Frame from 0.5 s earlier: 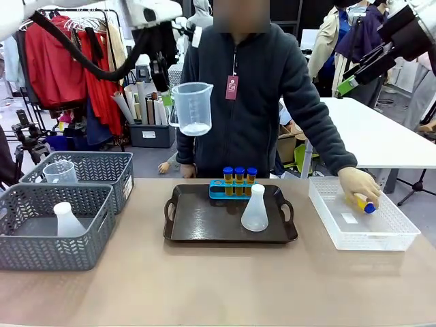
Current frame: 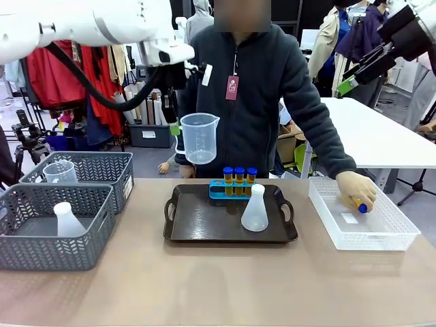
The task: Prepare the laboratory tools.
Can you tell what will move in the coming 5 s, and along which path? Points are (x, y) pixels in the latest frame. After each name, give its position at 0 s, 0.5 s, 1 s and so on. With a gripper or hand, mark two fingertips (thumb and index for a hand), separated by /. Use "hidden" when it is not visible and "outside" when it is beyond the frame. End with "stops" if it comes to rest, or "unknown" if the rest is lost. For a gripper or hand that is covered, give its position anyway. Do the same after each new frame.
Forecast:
clear plastic measuring cup: (199, 138) (202, 147) (206, 156) (212, 177) (215, 199) (213, 207) (211, 208) stops
blue-capped test tube of yellow liquid: (356, 201) (331, 161) (305, 121) (267, 60) (241, 20) hidden hidden hidden hidden hidden (219, 24)
hand on the right: (355, 206)/(368, 210) (333, 161)/(341, 158) (310, 116)/(314, 106) (270, 51)/(273, 39) (252, 10)/(250, 5) outside outside outside outside outside outside
robot's left gripper: (177, 133)/(177, 131) (179, 143)/(179, 141) (182, 148)/(183, 146) (193, 173)/(194, 170) (196, 195)/(197, 192) (194, 204)/(195, 201) (193, 203)/(194, 200) (191, 202)/(193, 193) (189, 199)/(192, 181) (188, 196)/(191, 179) (181, 189)/(183, 172)

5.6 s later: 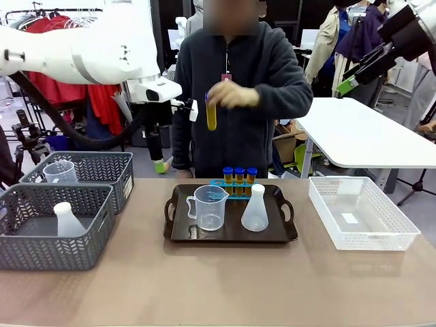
blue-capped test tube of yellow liquid: (211, 112) (215, 164) (217, 178) (217, 182) stops
hand on the left: (191, 179)/(187, 185) (194, 178)/(189, 184) (196, 178)/(192, 184) (200, 178)/(195, 184) (201, 177)/(196, 184) (201, 177)/(197, 183) (198, 175)/(194, 181) (196, 176)/(192, 182) (193, 178)/(189, 184) (188, 180)/(184, 187) (185, 180)/(181, 187)
hand on the right: (210, 103)/(208, 94) (216, 156)/(213, 152) (225, 153)/(227, 155) (237, 141)/(246, 148) (255, 157)/(262, 163) (273, 172)/(278, 179) (274, 176)/(278, 183) (271, 178)/(273, 184) (268, 179)/(271, 186) (263, 179)/(266, 186) (259, 179)/(262, 185)
robot's left gripper: (160, 170)/(159, 155) (155, 165)/(154, 150) (156, 167)/(155, 152) (137, 133)/(133, 122) (129, 98)/(125, 93) (127, 77)/(124, 70) (129, 73)/(126, 66) stops

